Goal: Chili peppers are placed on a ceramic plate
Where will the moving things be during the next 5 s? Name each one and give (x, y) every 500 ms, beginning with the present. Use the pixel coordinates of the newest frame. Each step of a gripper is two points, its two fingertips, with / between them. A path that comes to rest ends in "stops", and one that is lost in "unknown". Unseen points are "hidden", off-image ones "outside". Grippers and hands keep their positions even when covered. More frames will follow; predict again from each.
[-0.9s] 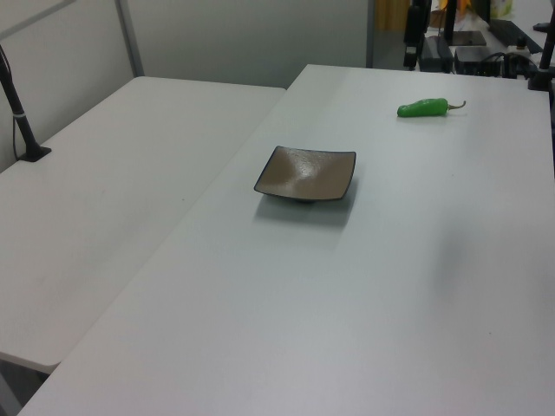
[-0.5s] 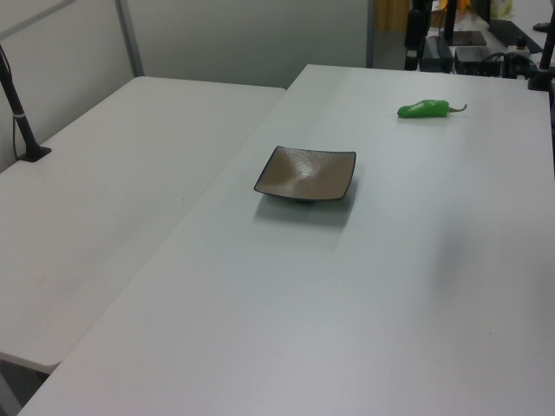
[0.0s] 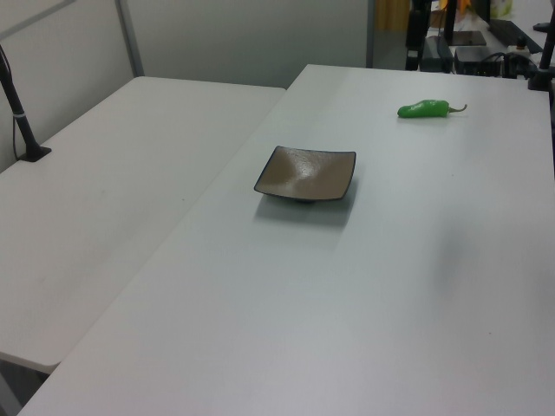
green chili pepper: (428, 108) (428, 108) (428, 108) (428, 108) (428, 108) (428, 108) (428, 108) (428, 108) (421, 103) (397, 88) (363, 102)
black two-finger gripper: (411, 70)/(421, 59) (422, 55)/(430, 44) (422, 53)/(432, 40) (424, 68)/(434, 55) (427, 88)/(437, 73) (428, 107)/(437, 91) (431, 117)/(438, 103) (433, 116)/(438, 106) (427, 110)/(432, 100) (402, 96)/(408, 86) (367, 110)/(375, 100)

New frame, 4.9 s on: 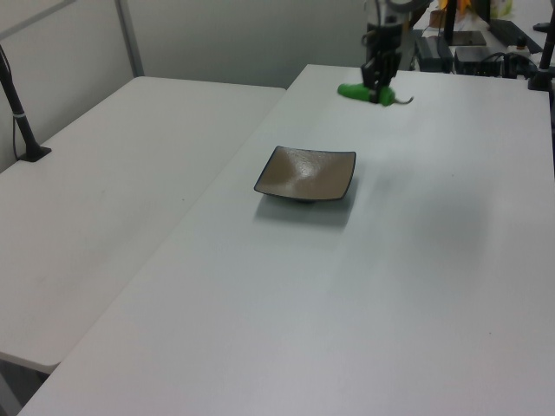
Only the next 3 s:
green chili pepper: (370, 94) (334, 133) (307, 165) (302, 175) stops
black two-finger gripper: (374, 102)/(382, 93) (336, 141)/(347, 132) (307, 170)/(321, 163) (301, 159)/(323, 155) (328, 114)/(357, 109) (398, 64)/(422, 56) (419, 71)/(433, 60)

